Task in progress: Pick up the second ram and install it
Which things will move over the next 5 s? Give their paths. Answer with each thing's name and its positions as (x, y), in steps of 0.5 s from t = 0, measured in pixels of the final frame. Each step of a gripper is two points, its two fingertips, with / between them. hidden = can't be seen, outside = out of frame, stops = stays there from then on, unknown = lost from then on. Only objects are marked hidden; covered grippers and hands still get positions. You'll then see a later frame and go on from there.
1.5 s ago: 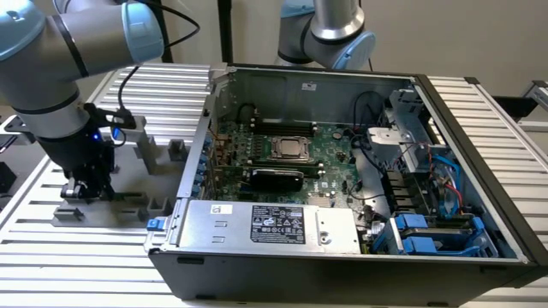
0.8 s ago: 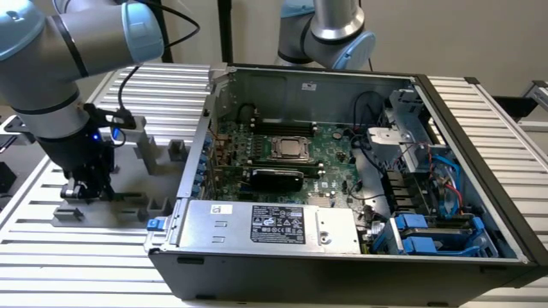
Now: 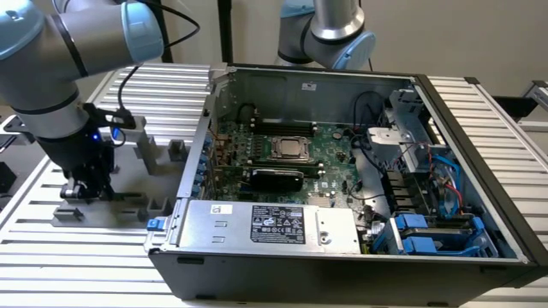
green RAM stick: (106, 196) (103, 190) (99, 185) (95, 179) (91, 173) (85, 164) (81, 154) (85, 144) (92, 134) (103, 123) (115, 111)
gripper: (108, 198)/(108, 198) (106, 195)/(106, 195) (103, 189)/(103, 189) (98, 182)/(98, 182) (93, 174)/(93, 174) (88, 165)/(88, 165) (84, 156)/(84, 156) (87, 146)/(87, 146) (95, 135)/(95, 135) (105, 123)/(105, 123) (117, 110)/(117, 110)

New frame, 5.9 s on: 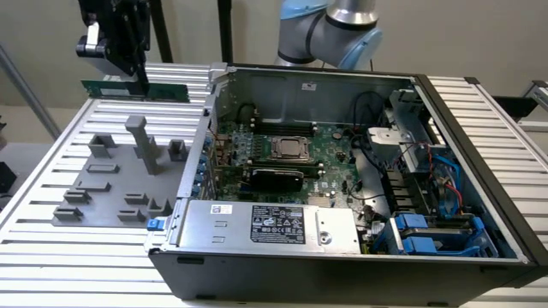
green RAM stick: (135, 91) (154, 88) (173, 87) (191, 87) (209, 87) (227, 88) (243, 89) (258, 91) (273, 92) (279, 92) (283, 91)
gripper: (141, 91)/(141, 91) (157, 88)/(157, 88) (175, 87)/(175, 87) (193, 88)/(193, 88) (210, 88)/(210, 88) (227, 88)/(227, 88) (245, 89)/(245, 89) (261, 91)/(261, 91) (275, 92)/(275, 92) (282, 92)/(282, 92) (287, 91)/(287, 91)

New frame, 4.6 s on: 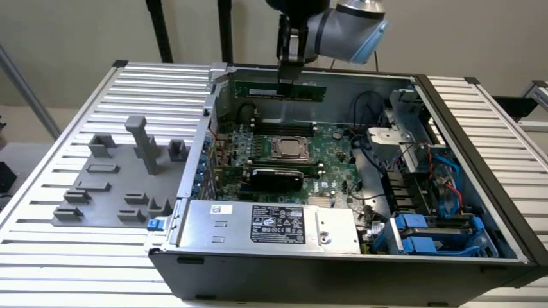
green RAM stick: (280, 92) (284, 91) (287, 92) (289, 94) (290, 96) (290, 97) (290, 97) (290, 97) (290, 100) (290, 104) (290, 108)
gripper: (284, 92)/(284, 92) (288, 91)/(288, 91) (290, 91)/(290, 91) (291, 93)/(291, 93) (293, 97)/(293, 97) (293, 97)/(293, 97) (293, 97)/(293, 97) (293, 97)/(293, 97) (293, 100)/(293, 100) (293, 104)/(293, 104) (292, 108)/(292, 108)

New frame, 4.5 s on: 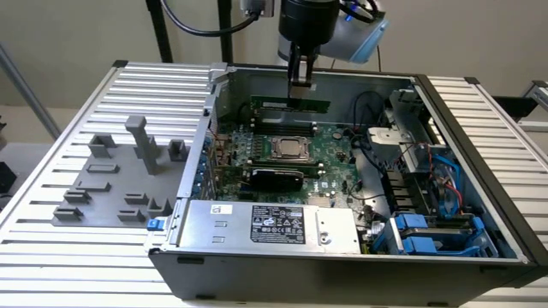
green RAM stick: (290, 104) (290, 108) (290, 113) (290, 117) (290, 121) (290, 124) (290, 128) (290, 131) (289, 135) (289, 138) (288, 142)
gripper: (293, 104)/(293, 104) (292, 108)/(292, 108) (292, 112)/(292, 112) (292, 117)/(292, 117) (293, 120)/(293, 120) (294, 124)/(294, 124) (294, 128)/(294, 128) (293, 132)/(293, 132) (293, 135)/(293, 135) (292, 139)/(292, 139) (292, 142)/(292, 142)

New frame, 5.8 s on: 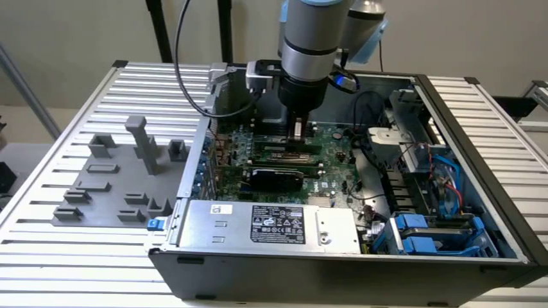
green RAM stick: (288, 148) (287, 152) (287, 155) (287, 156) stops
gripper: (290, 148)/(290, 148) (290, 152)/(290, 152) (289, 156)/(289, 156) stops

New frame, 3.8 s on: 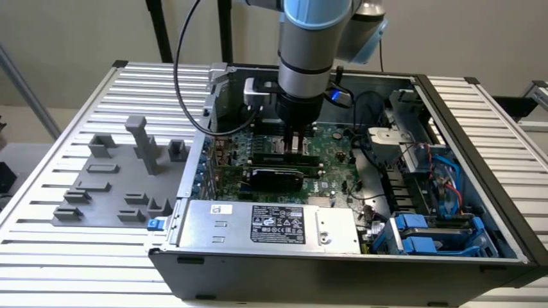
gripper: (289, 159)/(289, 159) (289, 160)/(289, 160) (288, 160)/(288, 160) (288, 160)/(288, 160) (288, 160)/(288, 160) (288, 161)/(288, 161) (289, 142)/(289, 174) (289, 139)/(289, 172) (290, 134)/(290, 167) (289, 154)/(289, 154) (289, 154)/(289, 154)

